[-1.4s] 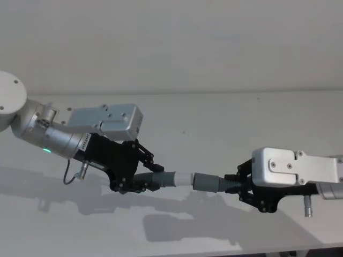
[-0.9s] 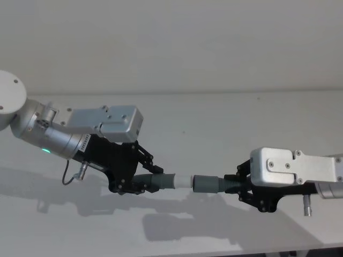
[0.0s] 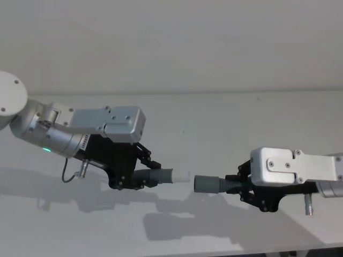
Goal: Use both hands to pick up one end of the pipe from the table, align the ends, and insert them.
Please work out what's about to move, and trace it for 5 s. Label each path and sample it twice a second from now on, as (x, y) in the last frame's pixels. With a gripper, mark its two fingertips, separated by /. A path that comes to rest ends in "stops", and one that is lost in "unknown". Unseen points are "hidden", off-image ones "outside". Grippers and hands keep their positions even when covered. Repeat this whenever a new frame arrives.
gray pipe with white connector: (156, 176) (159, 176) (160, 176) (160, 176) (162, 177) (165, 178) stops
robot's left gripper: (159, 169)/(156, 183) (161, 169)/(158, 182) (161, 169)/(158, 182) (160, 169)/(158, 182) (164, 170)/(161, 184) (167, 171)/(164, 185) (169, 172)/(166, 186) (167, 171)/(164, 185) (166, 170)/(162, 183) (170, 176)/(165, 190) (172, 175)/(167, 188)

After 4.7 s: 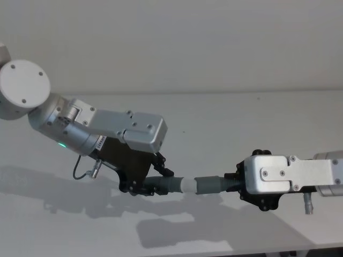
gray pipe with white connector: (166, 184) (166, 178) (167, 168) (164, 168) (162, 167) (160, 167) (162, 169) (164, 170) stops
gray ribbed pipe with socket: (224, 184) (223, 183) (225, 183) (227, 185) (230, 185) (232, 183) (230, 178) (228, 175) (227, 175) (225, 178) (223, 176)
robot's left gripper: (172, 178)/(167, 191) (170, 170)/(166, 184) (170, 162)/(166, 175) (172, 162)/(168, 175) (163, 160)/(159, 173) (163, 160)/(160, 173) (165, 162)/(162, 175) (167, 164)/(164, 177) (170, 163)/(166, 176) stops
robot's right gripper: (227, 187)/(226, 178) (229, 186)/(228, 178) (231, 186)/(229, 178) (231, 187)/(230, 179) (238, 190)/(237, 182) (237, 186)/(237, 178) (235, 181)/(235, 173) (234, 178)/(233, 171) (232, 179)/(232, 172) (231, 182)/(230, 174) (228, 180)/(228, 173)

